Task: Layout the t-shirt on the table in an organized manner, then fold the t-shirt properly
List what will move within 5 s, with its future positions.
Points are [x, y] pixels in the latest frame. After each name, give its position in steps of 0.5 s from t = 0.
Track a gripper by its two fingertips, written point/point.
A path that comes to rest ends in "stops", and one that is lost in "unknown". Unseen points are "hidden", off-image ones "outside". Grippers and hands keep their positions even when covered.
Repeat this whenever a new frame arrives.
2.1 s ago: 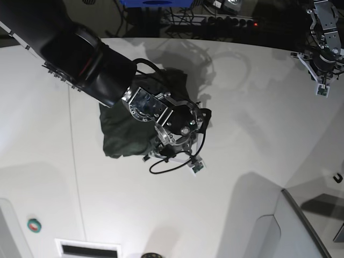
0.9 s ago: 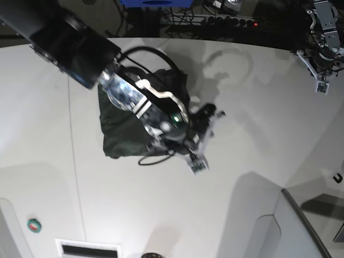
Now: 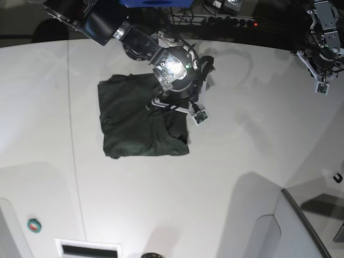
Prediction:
dark green t-shirt: [144, 115] [144, 115] [144, 113] [144, 113] [144, 113] [144, 113] [144, 113] [144, 113] [143, 114] [141, 114] [136, 112]
robot's left gripper: [314, 75]/[314, 75] [314, 75]/[314, 75] [314, 75]/[314, 75] [313, 75]/[313, 75] [309, 81]/[309, 81] [296, 90]/[296, 90] [282, 94]/[282, 94] [248, 105]/[225, 104] [202, 116]/[180, 117] [177, 117]/[157, 117] [168, 111]/[166, 111]
robot's right gripper: [196, 96]/[183, 105] [191, 94]/[191, 95] [191, 80]/[190, 80] [206, 79]/[194, 87] [139, 146]/[138, 147] [111, 153]/[110, 153] [118, 170]/[117, 170] [76, 154]/[75, 154] [71, 148]/[70, 148] [68, 146]/[67, 146] [52, 145]/[51, 145]

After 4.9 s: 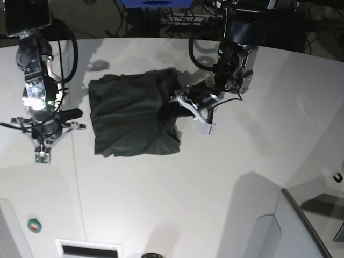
dark green t-shirt: [135, 114] [141, 104] [148, 93] [148, 91] [144, 93] [141, 92] [139, 91] [138, 94] [138, 101] stops
robot's left gripper: [164, 117]/[162, 117] [201, 118]/[199, 116] [179, 123]/[178, 120] [149, 127]/[148, 124] [140, 125]/[139, 122] [136, 121]/[136, 118] [133, 120]/[133, 117] [133, 128]/[133, 124] [133, 151]/[131, 126] [170, 140]/[170, 140] [241, 108]/[241, 108]
robot's right gripper: [57, 144]/[56, 144] [47, 138]/[46, 138] [48, 133]/[47, 133] [27, 124]/[26, 124] [27, 123]/[26, 122] [27, 123]/[26, 122] [27, 123]/[26, 122] [27, 123]/[26, 123] [28, 123]/[27, 123] [74, 121]/[73, 120] [117, 108]/[116, 108]

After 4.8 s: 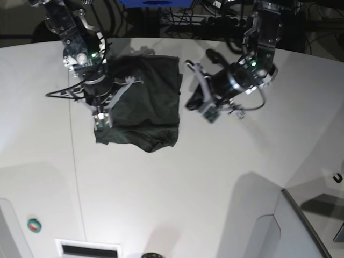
robot's left gripper: [192, 109]/[192, 109] [268, 99]/[268, 99] [264, 98]/[264, 98] [264, 98]/[264, 98] [264, 98]/[264, 98] [261, 98]/[261, 98] [177, 116]/[177, 116] [183, 97]/[183, 97] [241, 81]/[241, 80] [239, 10]/[239, 10] outside
robot's right gripper: [116, 109]/[115, 109] [112, 95]/[111, 95] [118, 91]/[117, 91] [118, 80]/[117, 80] [122, 76]/[121, 76] [127, 96]/[126, 96] [109, 124]/[108, 124] [102, 129]/[101, 129] [69, 118]/[68, 118] [53, 38]/[52, 38] outside

